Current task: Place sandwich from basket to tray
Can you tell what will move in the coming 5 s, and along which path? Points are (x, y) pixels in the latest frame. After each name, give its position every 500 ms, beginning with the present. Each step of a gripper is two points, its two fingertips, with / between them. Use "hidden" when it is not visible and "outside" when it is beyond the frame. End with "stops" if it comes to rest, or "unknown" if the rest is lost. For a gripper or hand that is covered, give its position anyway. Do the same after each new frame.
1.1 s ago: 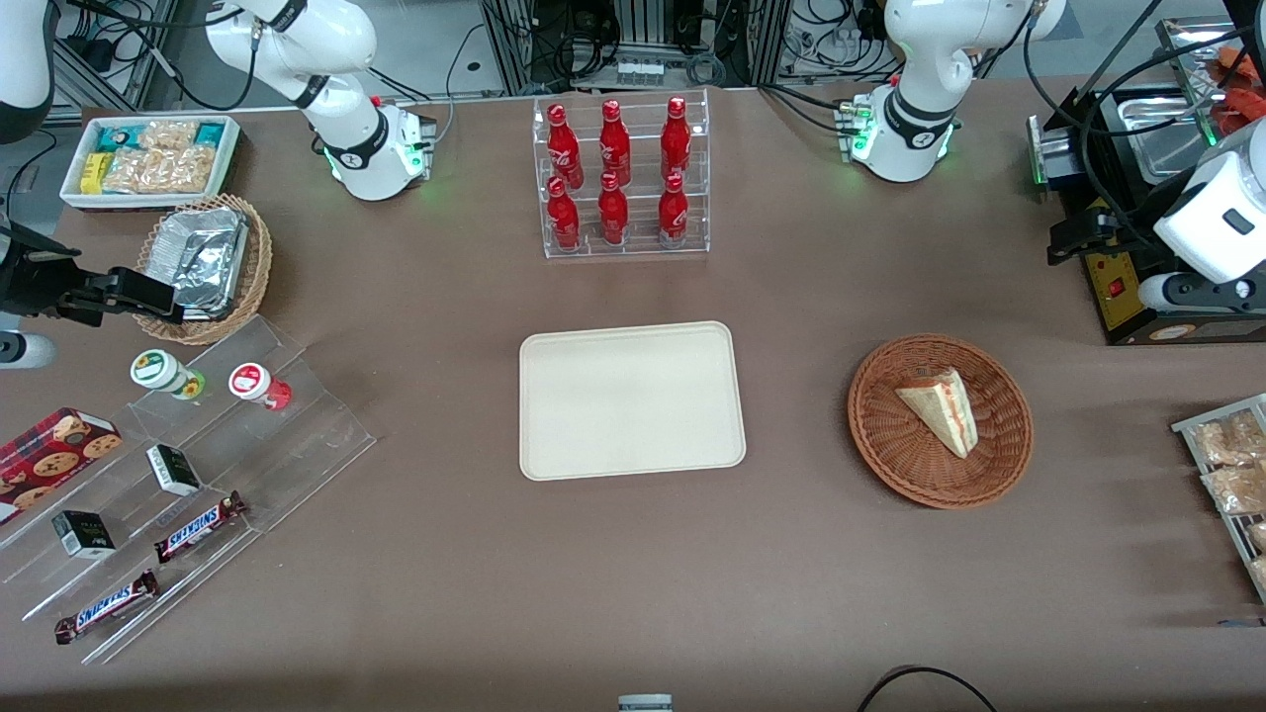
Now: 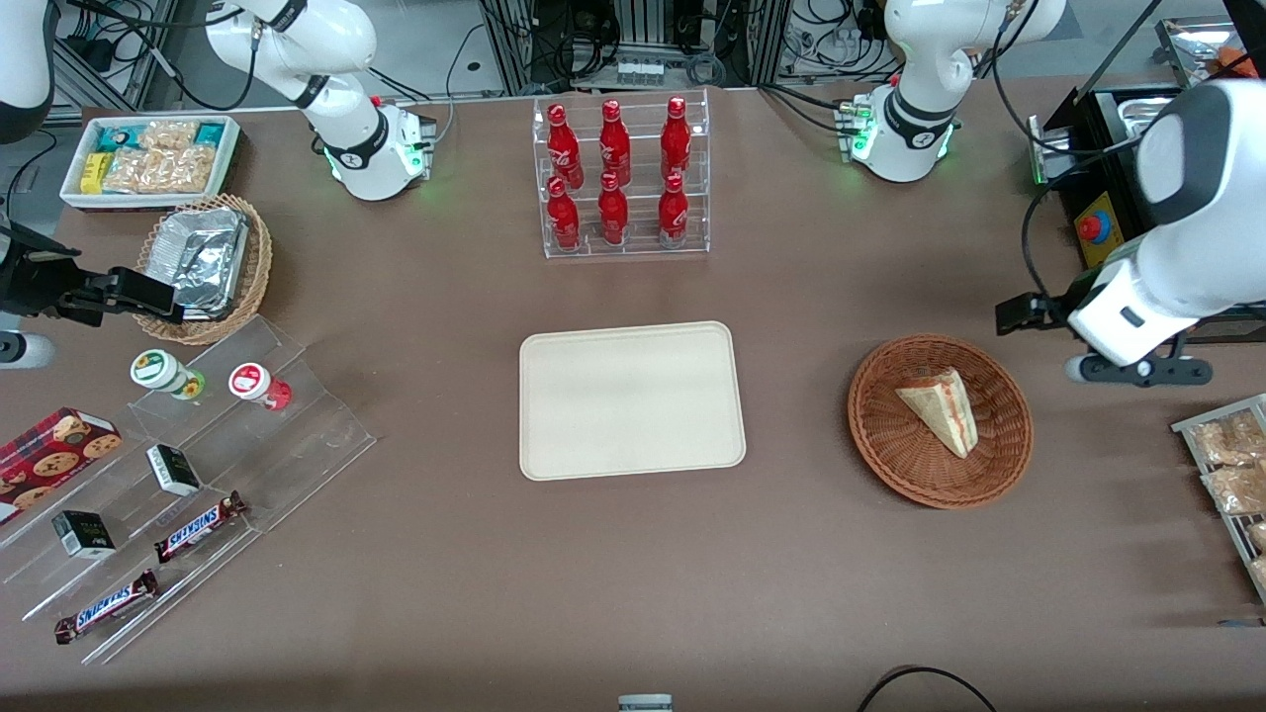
triangular sandwich: (942, 409) (942, 409) (942, 409) (942, 409) (942, 409) (942, 409) (943, 408) (937, 404) (880, 400) (768, 398) (669, 392)
gripper: (1001, 329)/(1071, 331) (969, 366)/(1032, 366) (953, 388)/(1009, 376) (947, 398)/(993, 368) (936, 401)/(976, 369) (934, 409)/(970, 375) (925, 411)/(959, 378) (940, 387)/(954, 376) (876, 371)/(885, 368) (763, 366)/(773, 365) (665, 361)/(674, 360)

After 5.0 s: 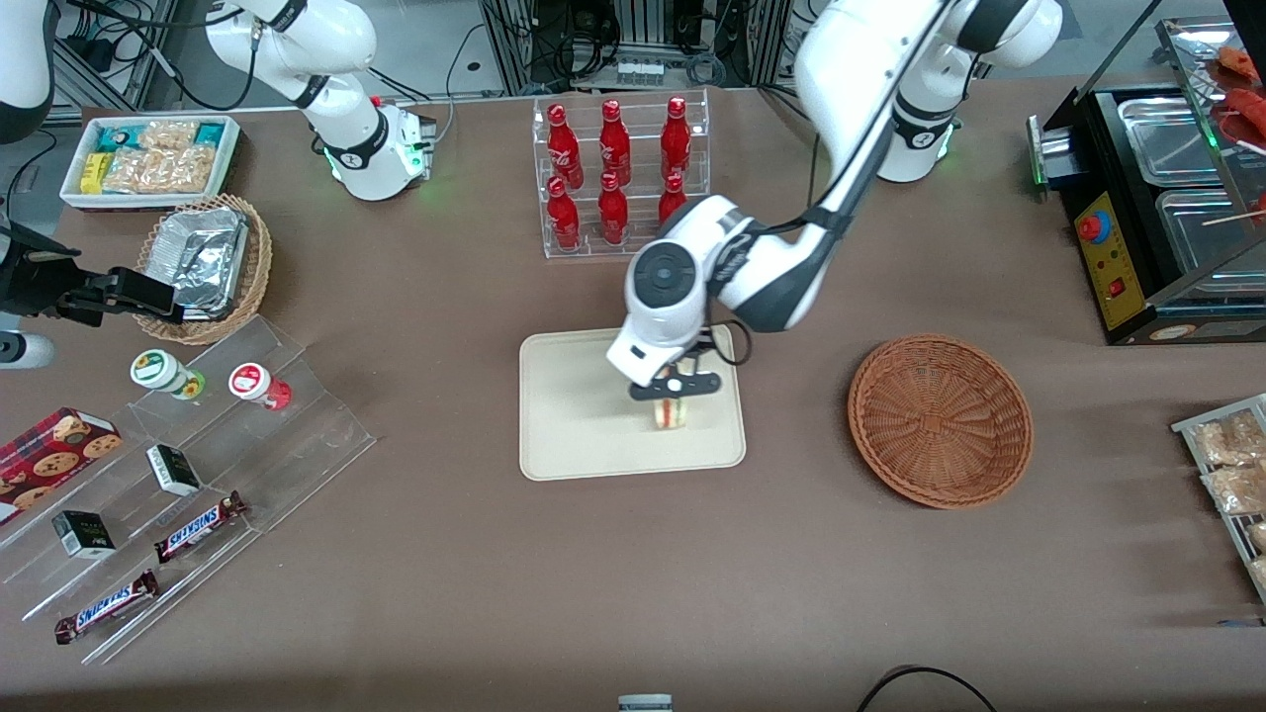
triangular sandwich: (669, 392) (637, 392) (637, 398) (637, 404) stops
gripper: (665, 361)/(674, 360) (632, 364)/(641, 362) (628, 376)/(636, 374) (629, 379)/(638, 378) (631, 388)/(644, 385) (602, 386)/(653, 374) (632, 356)/(694, 354) (736, 370)/(802, 375) (825, 338)/(895, 349) (930, 300)/(1004, 313) (997, 251)/(1076, 262)

